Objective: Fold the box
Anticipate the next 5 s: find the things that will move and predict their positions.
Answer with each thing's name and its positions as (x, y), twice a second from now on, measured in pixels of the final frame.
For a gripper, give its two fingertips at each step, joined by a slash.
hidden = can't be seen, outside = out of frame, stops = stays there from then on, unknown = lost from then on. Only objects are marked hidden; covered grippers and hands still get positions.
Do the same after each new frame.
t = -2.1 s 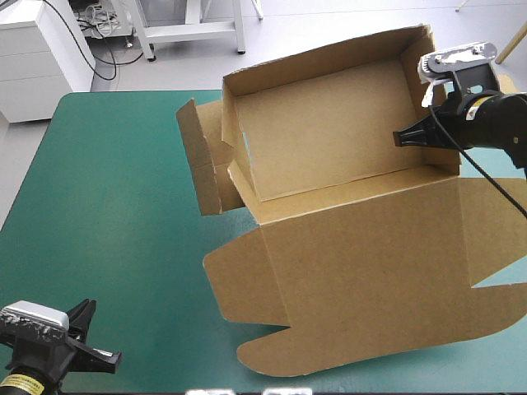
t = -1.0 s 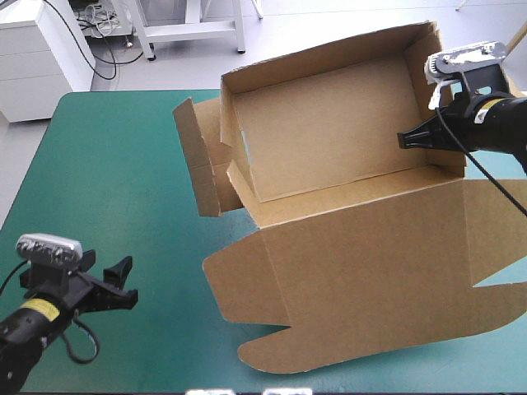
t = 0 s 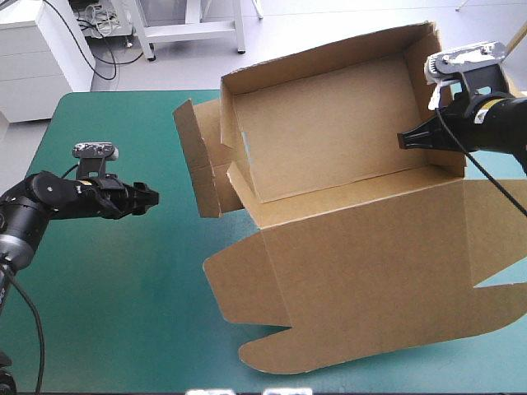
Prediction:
brown cardboard box: (352, 209) (352, 209) (350, 209) (344, 210) (343, 208) (340, 203) (334, 205) (326, 212) (318, 218) (304, 225) (294, 231)
left gripper: (140, 185)/(147, 208) (175, 180)/(177, 192) (202, 175)/(202, 181) (214, 172)/(214, 177) (219, 161)/(219, 166) (220, 153)/(220, 158) (220, 151)/(220, 156) (219, 153)/(219, 158) (219, 155)/(219, 160) (214, 159)/(214, 164) (200, 160)/(190, 165)
right gripper: (436, 122)/(448, 120) (436, 122)/(448, 120) (433, 122)/(445, 120) (418, 122)/(429, 121) (413, 121)/(424, 119) (410, 119)/(422, 117) (399, 120)/(410, 119) (381, 125)/(393, 123) (364, 129)/(375, 127) (347, 133)/(359, 131) (337, 138)/(349, 135)

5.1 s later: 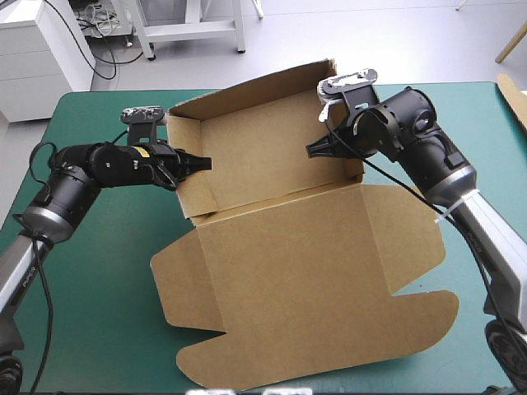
brown cardboard box: (293, 232) (279, 255) (285, 268) (287, 266) (288, 261) (288, 259) (286, 257) (283, 255) (278, 251) (277, 250) (270, 230)
left gripper: (198, 160)/(186, 165) (190, 175)/(175, 178) (200, 189)/(188, 192) (202, 195)/(192, 197) (210, 193)/(199, 195) (213, 191)/(201, 193) (212, 189)/(200, 191) (209, 188)/(198, 189) (205, 174)/(196, 174) (199, 171)/(191, 172) (175, 144)/(169, 154)
right gripper: (336, 138)/(348, 136) (324, 164)/(335, 162) (326, 180)/(337, 178) (325, 184)/(335, 182) (315, 175)/(326, 172) (313, 171)/(324, 169) (312, 169)/(323, 167) (310, 165)/(319, 163) (310, 163)/(319, 161) (308, 154)/(318, 153) (315, 138)/(323, 137)

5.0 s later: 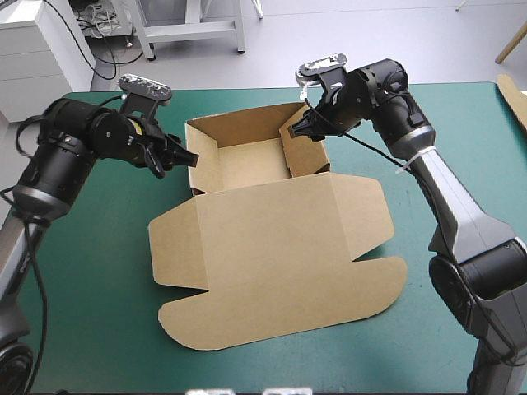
brown cardboard box: (270, 230) (270, 230) (270, 230) (270, 230) (325, 222) (412, 213) (448, 231) (459, 234) (462, 236) stops
left gripper: (175, 144)/(169, 154) (132, 191)/(139, 194) (107, 298)/(114, 301) (106, 306)/(114, 309) stops
right gripper: (315, 138)/(323, 137) (319, 136)/(327, 134) (312, 151)/(338, 147) (312, 156)/(327, 154) (368, 153)/(377, 151) (476, 161)/(484, 162) (520, 188)/(525, 189) (525, 193)/(525, 194) outside (525, 144)/(525, 147) (443, 174)/(477, 173)

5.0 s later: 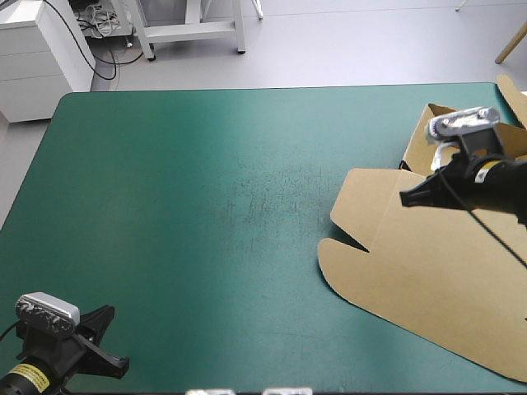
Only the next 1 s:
right gripper: (443, 174)/(477, 173) (410, 250)/(491, 247) (415, 292)/(495, 295)

